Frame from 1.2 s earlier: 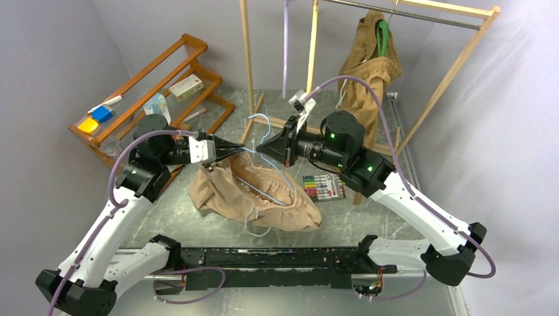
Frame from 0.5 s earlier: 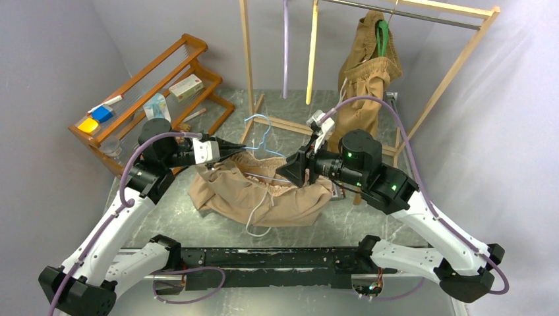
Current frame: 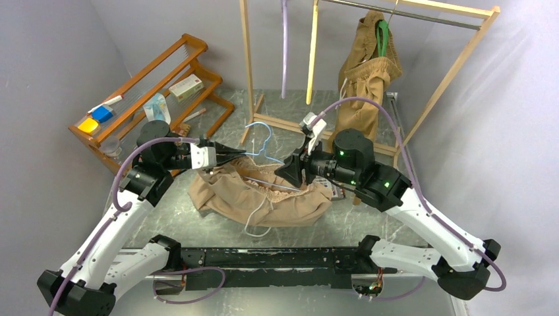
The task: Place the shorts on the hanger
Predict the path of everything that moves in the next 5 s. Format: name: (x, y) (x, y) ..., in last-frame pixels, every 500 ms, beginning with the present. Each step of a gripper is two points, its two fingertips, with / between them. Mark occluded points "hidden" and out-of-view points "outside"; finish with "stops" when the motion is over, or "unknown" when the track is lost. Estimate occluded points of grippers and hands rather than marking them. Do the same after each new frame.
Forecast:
light tan drawstring shorts: (259, 195) (259, 195) (281, 193) (302, 176) (304, 147) (312, 120) (316, 108) (318, 110) stops
light blue wire hanger: (260, 163) (272, 164) (306, 156) (329, 127) (331, 87) (333, 56) (336, 37) (337, 42) stops
robot's left gripper: (246, 153)/(246, 154) (244, 143)/(247, 163) (227, 134)/(241, 165) (217, 146)/(234, 172) (214, 148)/(232, 174) (214, 149)/(231, 175) (213, 150)/(231, 176) (214, 150)/(231, 176) (200, 139)/(224, 160) (190, 131)/(215, 145) (198, 149)/(220, 158)
robot's right gripper: (275, 171)/(283, 161) (287, 173)/(287, 173) (324, 169)/(325, 169) (338, 138)/(338, 138) (343, 93)/(343, 93) (343, 53)/(343, 53) (343, 45)/(343, 45) (332, 55)/(347, 56) (331, 92)/(363, 94) (328, 134)/(356, 132) (315, 160)/(337, 158)

